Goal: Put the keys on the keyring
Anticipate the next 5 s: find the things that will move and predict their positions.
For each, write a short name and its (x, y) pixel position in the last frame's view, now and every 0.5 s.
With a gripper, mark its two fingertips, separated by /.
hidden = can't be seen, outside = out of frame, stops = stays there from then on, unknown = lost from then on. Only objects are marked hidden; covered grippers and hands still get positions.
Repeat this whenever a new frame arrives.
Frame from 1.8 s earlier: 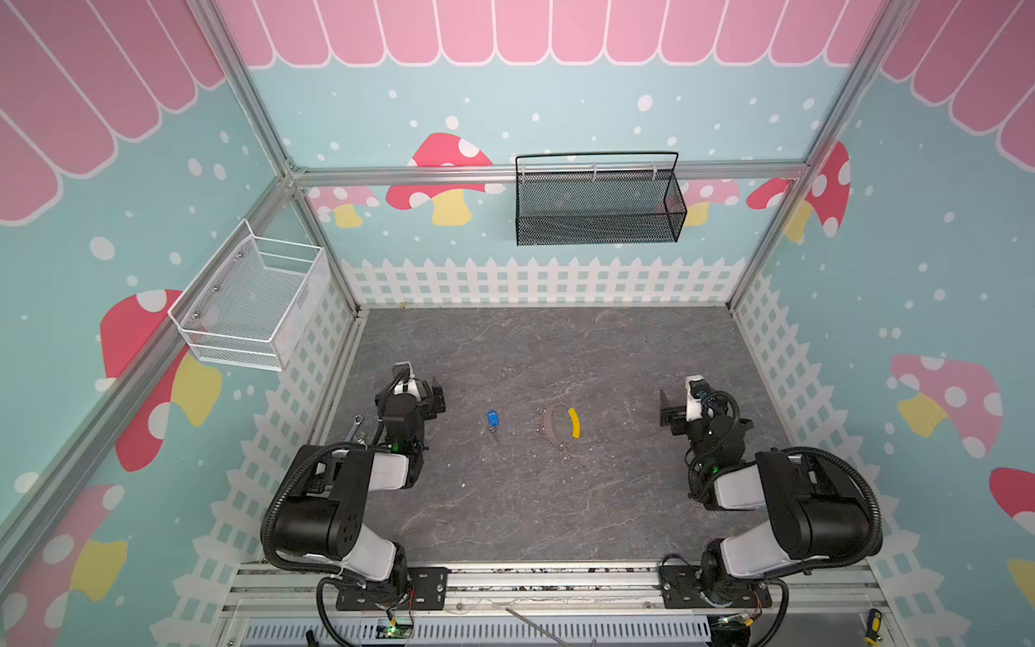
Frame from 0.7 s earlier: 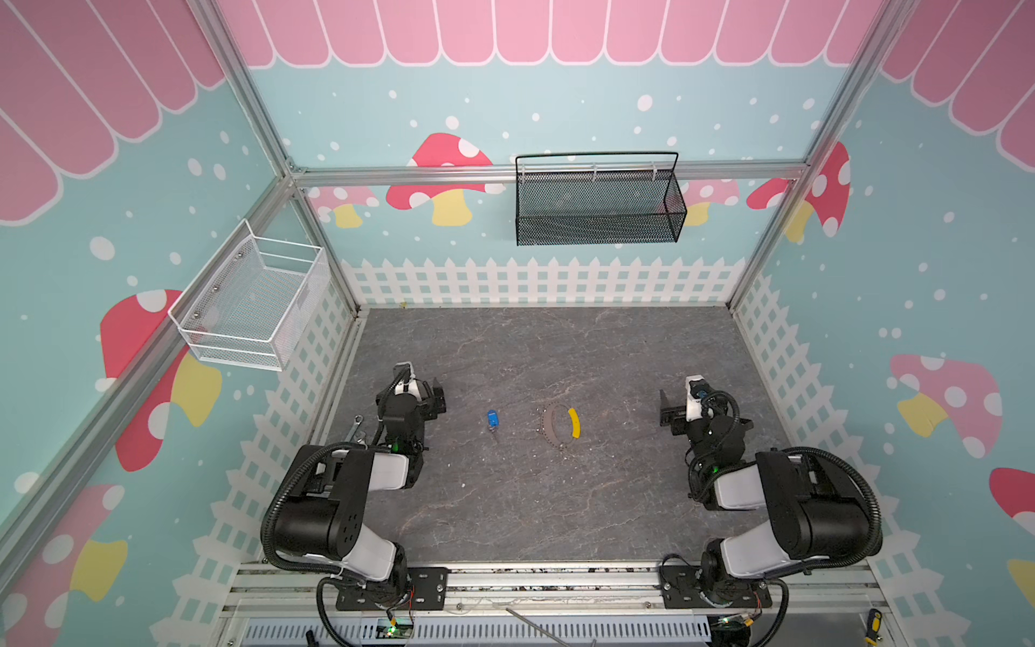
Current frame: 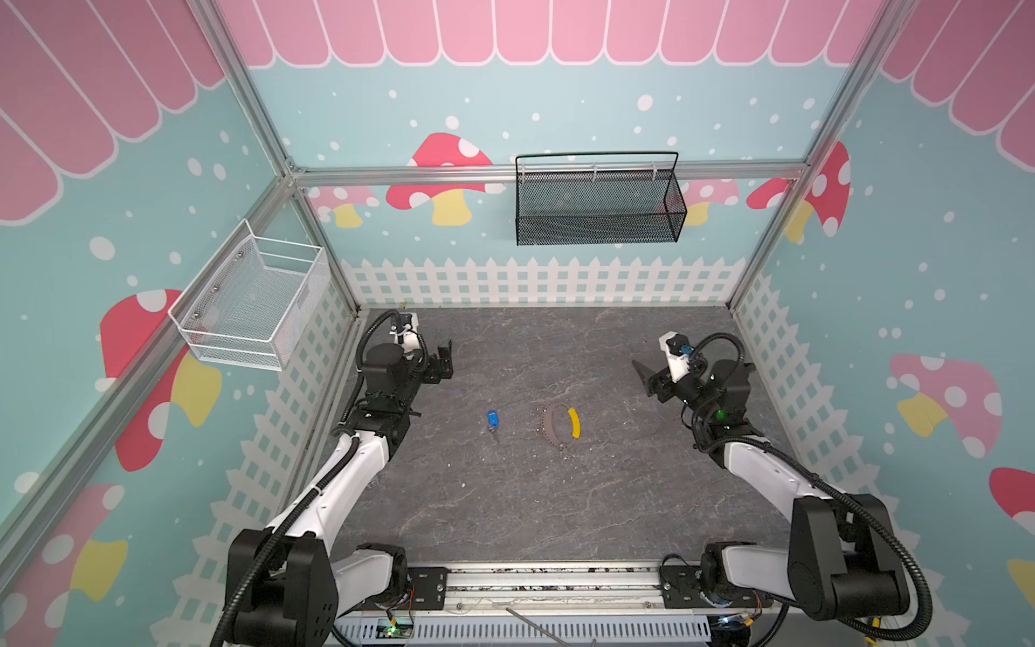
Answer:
robot's left gripper: (408, 341)/(448, 342) (476, 400)/(502, 406) (528, 422)/(545, 425) (534, 427)/(548, 428) (535, 430)/(546, 431) (539, 430)/(543, 431) (545, 428)/(545, 428) (560, 406)/(560, 407) (561, 414)/(561, 414) (565, 421)/(565, 422) (567, 419)/(567, 420)
robot's right gripper: (635, 361)/(661, 347) (582, 408)/(586, 395) (587, 408)/(591, 396) (590, 414)/(594, 404) (590, 412)/(593, 403) (590, 415)/(593, 408) (590, 413)/(591, 408) (580, 414)/(581, 408) (579, 414)/(580, 407) (574, 419)/(574, 412) (573, 422)/(573, 413)

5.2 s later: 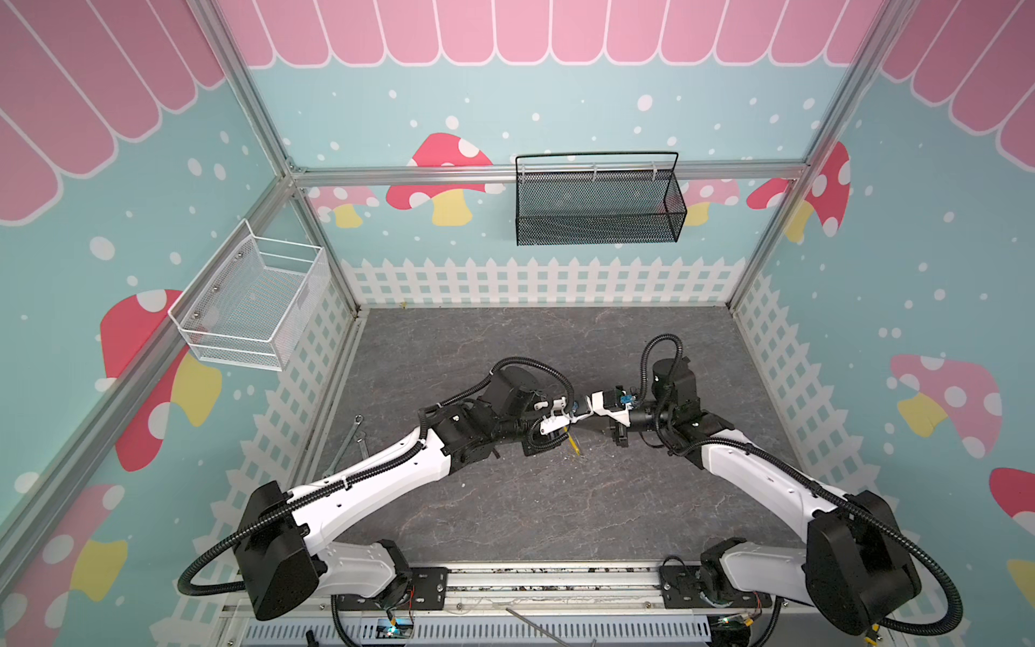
robot's left gripper: (568, 420)/(568, 421) (568, 419)/(569, 420) (568, 415)/(569, 420) (555, 406)/(560, 418) (550, 410)/(556, 421) (557, 409)/(562, 417) (563, 414)/(563, 414) (564, 413)/(564, 413) (562, 419)/(563, 419) stops

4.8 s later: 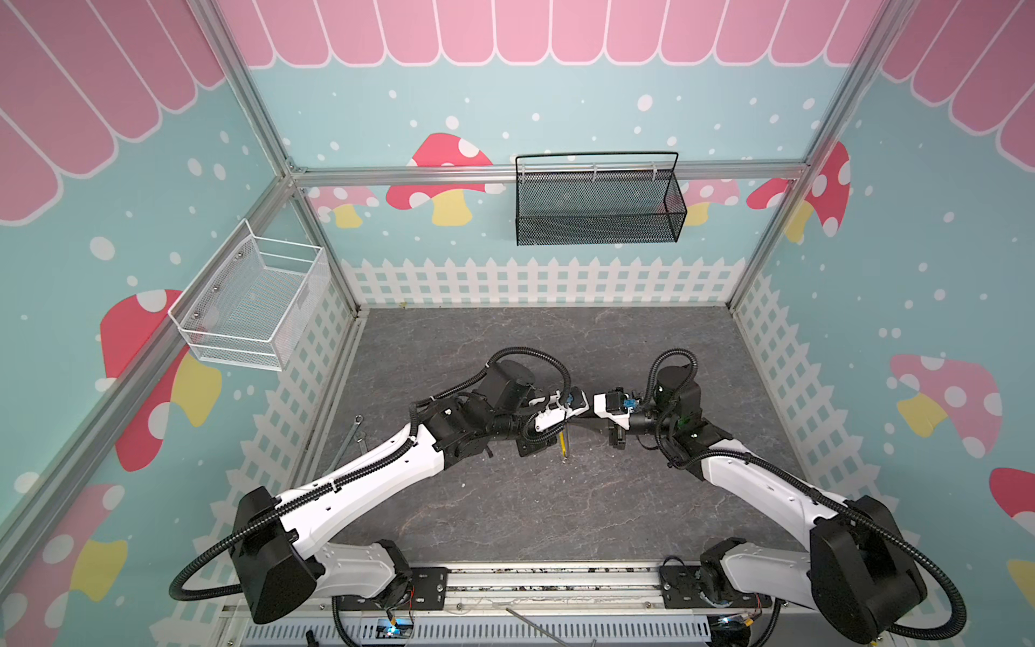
robot's left gripper: (564, 422)/(564, 423) (560, 411)/(564, 423) (544, 402)/(550, 411) (549, 403)/(553, 409) (550, 402)/(555, 408) (547, 405)/(552, 412) (554, 407)/(558, 413) stops

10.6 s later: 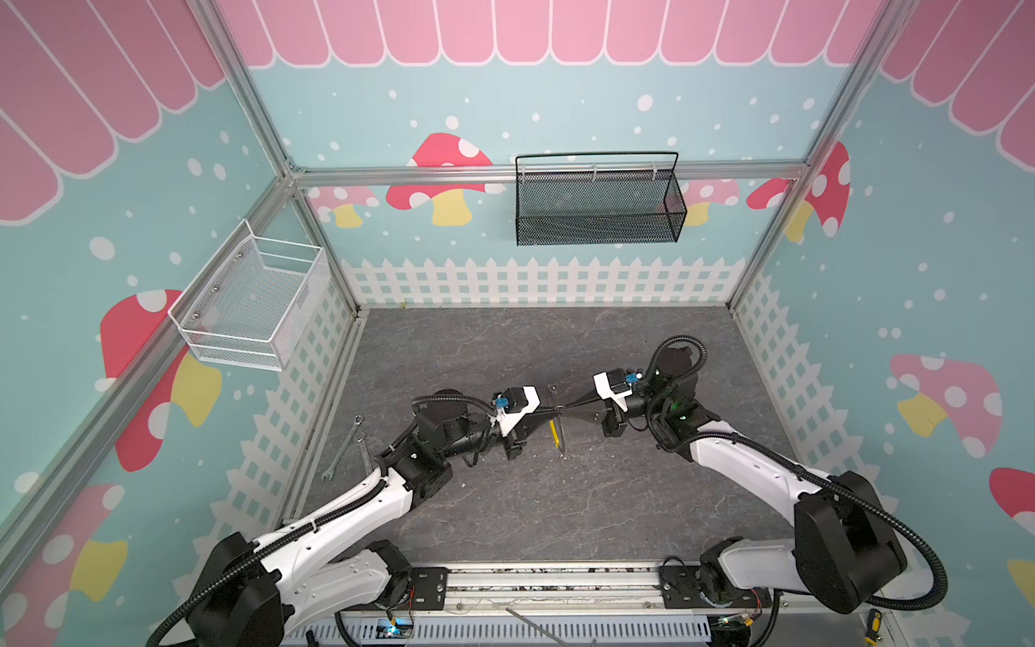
large keyring with yellow grip: (556, 430) (558, 430) (557, 429) (553, 431) (544, 434) (526, 440) (495, 420) (478, 406) stops
robot's left gripper: (557, 412)/(558, 414) (557, 412)/(558, 416) (557, 414)/(557, 414) (553, 414)/(554, 414) (546, 415)/(546, 415) (523, 419)/(523, 419) (485, 398)/(485, 399) (468, 391)/(469, 392) stops
robot's right gripper: (561, 413)/(561, 413) (561, 415)/(561, 414) (562, 418)/(559, 406) (562, 417)/(560, 401) (561, 407)/(563, 394) (546, 388)/(551, 381) (517, 397)/(523, 391) (495, 422)/(499, 416) (492, 422)/(495, 418) (490, 425)/(492, 422) (491, 425)/(491, 425)

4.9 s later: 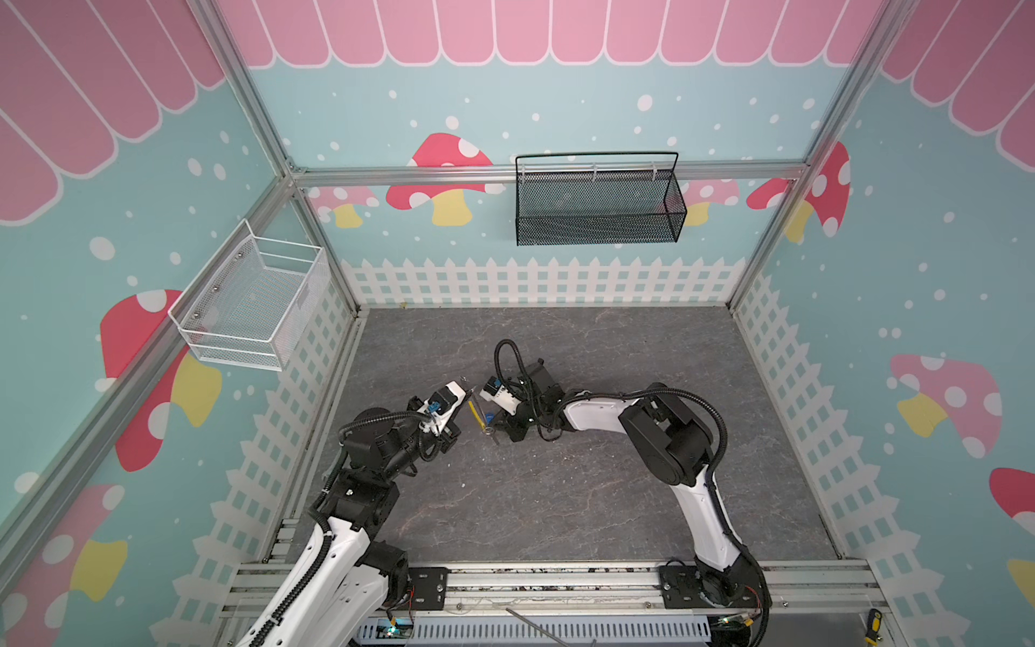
large keyring with yellow grip: (477, 408) (478, 408) (487, 411) (510, 418) (532, 425) (547, 431) (552, 434) (556, 439) stops
key with blue head: (492, 422) (507, 419) (530, 410) (556, 409) (568, 412) (568, 410) (566, 412) (565, 416) stops
robot's left gripper: (469, 393)/(470, 394) (469, 392)/(470, 392) (482, 396)/(482, 396) (503, 402)/(503, 402) (527, 412)/(528, 413) (544, 416)/(544, 417) (551, 416)/(551, 417) (555, 421)/(555, 421) stops
robot's right gripper: (491, 425)/(491, 425) (496, 418)/(496, 418) (532, 400)/(532, 400) (556, 406)/(556, 406) (569, 406)/(569, 406) (572, 404)/(572, 404) (570, 404)/(570, 404) (567, 409)/(567, 409) stops

